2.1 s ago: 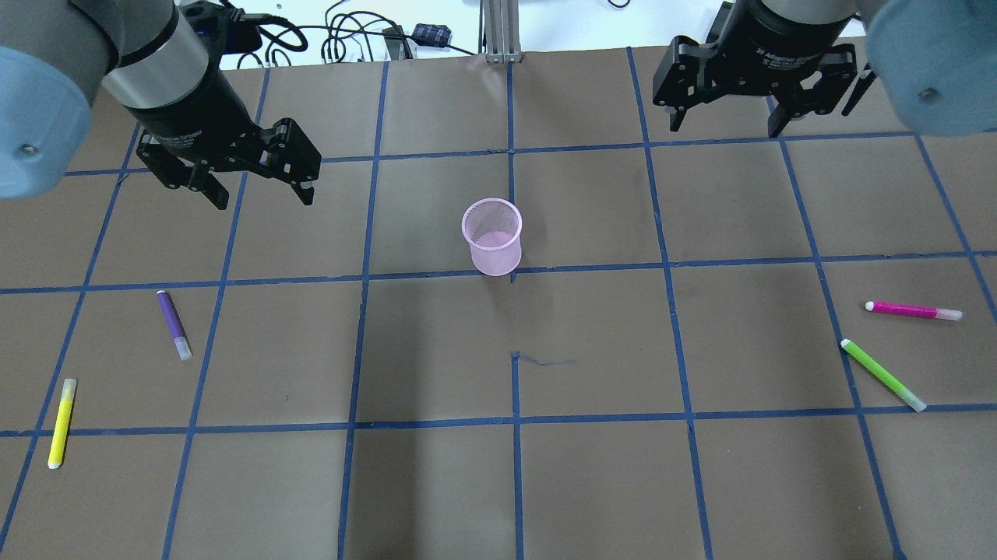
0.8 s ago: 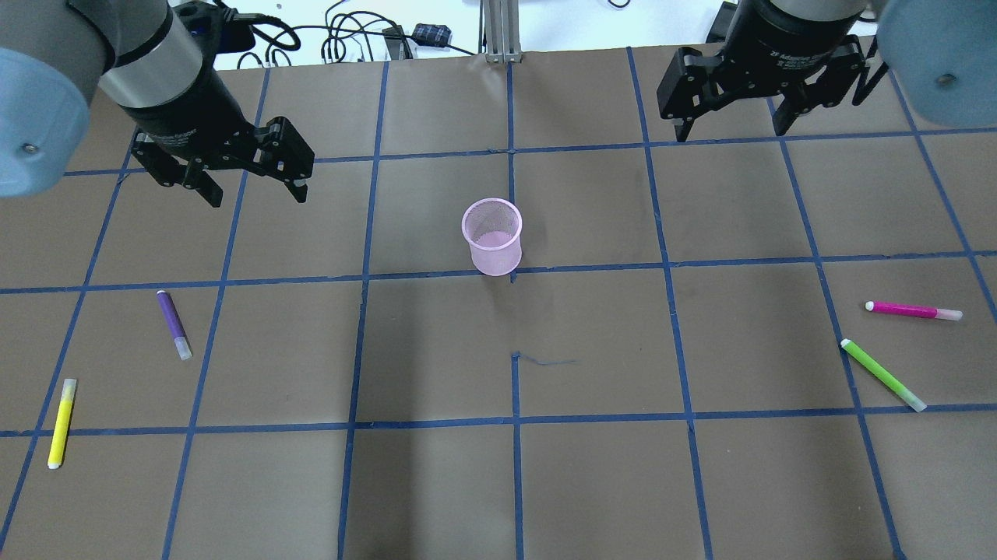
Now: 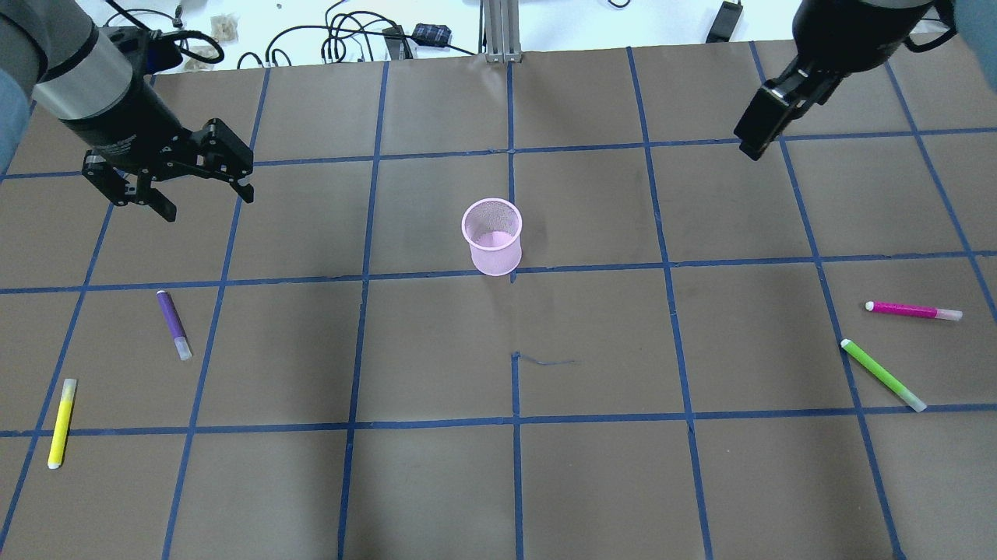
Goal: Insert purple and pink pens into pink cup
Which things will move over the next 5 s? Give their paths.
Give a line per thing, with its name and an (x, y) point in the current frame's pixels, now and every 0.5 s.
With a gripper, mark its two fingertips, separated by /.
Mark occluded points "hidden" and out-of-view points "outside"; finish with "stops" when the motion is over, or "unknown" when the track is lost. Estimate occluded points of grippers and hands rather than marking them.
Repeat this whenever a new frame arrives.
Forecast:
purple pen: (174, 325) (174, 325) (174, 325) (174, 325) (174, 325) (174, 325) (174, 325) (174, 325) (172, 320) (165, 304) (156, 275)
pink pen: (913, 311) (913, 311) (913, 311) (913, 311) (913, 311) (913, 311) (913, 311) (914, 307) (928, 283) (904, 252) (785, 235)
robot's left gripper: (178, 216)/(249, 199) (121, 241)/(185, 218) (91, 275)/(147, 253) (109, 290)/(161, 267) (128, 311)/(176, 285) (138, 317)/(185, 289) (147, 317)/(187, 293) (156, 315)/(182, 298) (163, 308)/(172, 302) (150, 287)/(159, 281) (139, 251)/(149, 245)
robot's right gripper: (751, 152)/(812, 101) (874, 174)/(900, 113) (956, 247)/(961, 186) (929, 318)/(926, 260) (901, 322)/(897, 268) (893, 323)/(889, 275) (888, 324)/(884, 281) (884, 309)/(883, 298) (895, 288)/(895, 278) (872, 255)/(872, 244) (759, 233)/(759, 221)

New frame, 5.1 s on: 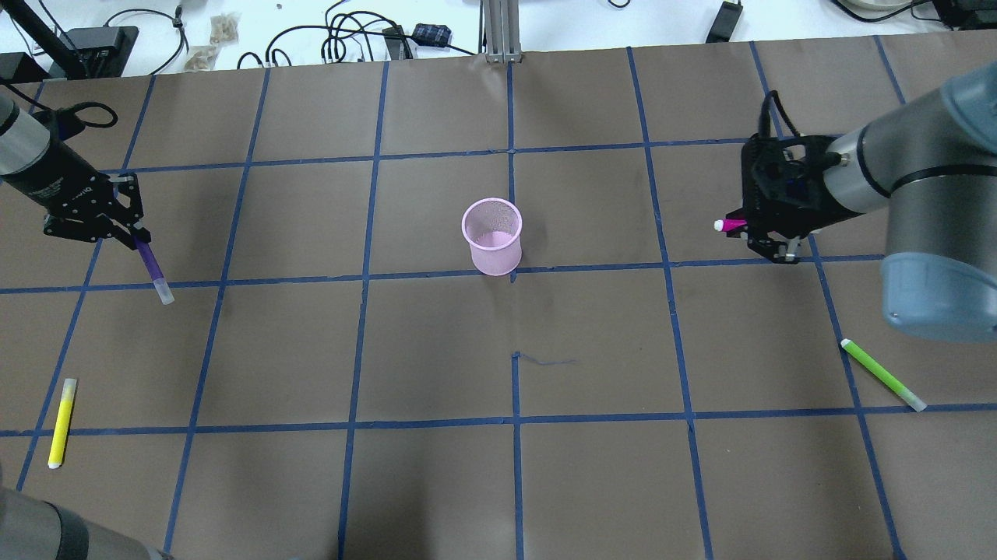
purple pen: (154, 269) (158, 254) (161, 247) (164, 246) (166, 249) (167, 248) (168, 246) (174, 243) (199, 230) (213, 225) (239, 211)
pink pen: (759, 232) (618, 221) (546, 207) (502, 202) (482, 202) (485, 217) (488, 229) stops
robot's left gripper: (138, 245)/(149, 239) (144, 227)/(155, 222) (141, 219)/(152, 213) (145, 217)/(156, 211) (147, 221)/(158, 215) (148, 220)/(159, 214) (148, 219)/(160, 214) (153, 216)/(164, 210) (181, 204)/(192, 199) (193, 198)/(205, 193) (209, 189)/(221, 184)
robot's right gripper: (727, 232)/(726, 220) (588, 225)/(588, 213) (514, 197)/(514, 184) (477, 199)/(477, 186) (458, 197)/(457, 186) (460, 205)/(459, 186) (482, 156)/(487, 97) (539, 88)/(554, 24) (591, 102)/(610, 38) (695, 134)/(715, 68) (732, 156)/(767, 94)

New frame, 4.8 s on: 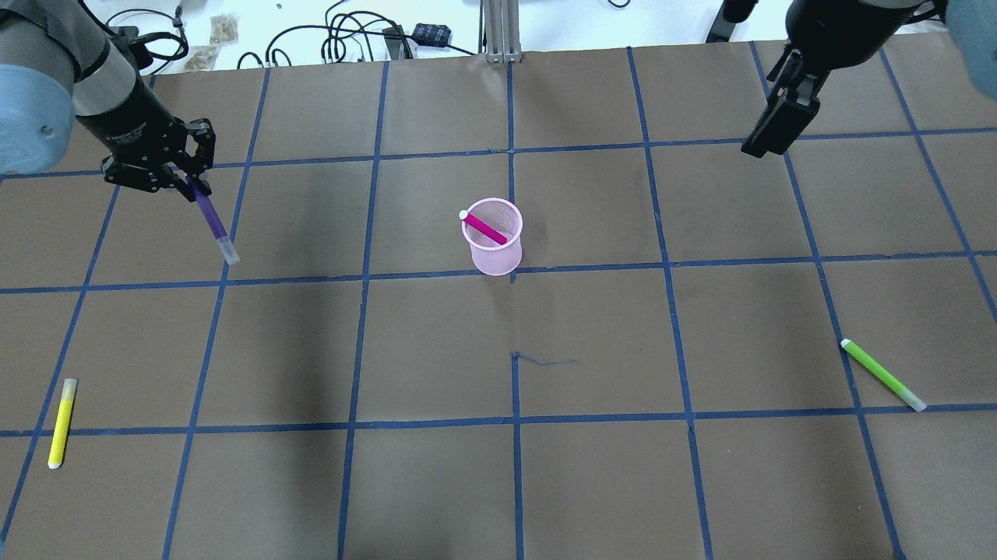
purple pen: (215, 224) (286, 187) (363, 164) (431, 163) (474, 167) (484, 184) (485, 196) (488, 226) stops
robot's left gripper: (197, 196)/(208, 191) (262, 163)/(273, 157) (345, 133)/(355, 127) (411, 138)/(421, 132) (459, 139)/(470, 134) (468, 160)/(479, 155) (470, 172)/(480, 167) (464, 178)/(488, 168) (428, 174)/(484, 147) (315, 180)/(380, 159) (245, 218)/(318, 210)
robot's right gripper: (746, 150)/(772, 85) (708, 165)/(761, 109) (687, 163)/(772, 142) (688, 163)/(778, 159) (698, 138)/(786, 140) stops

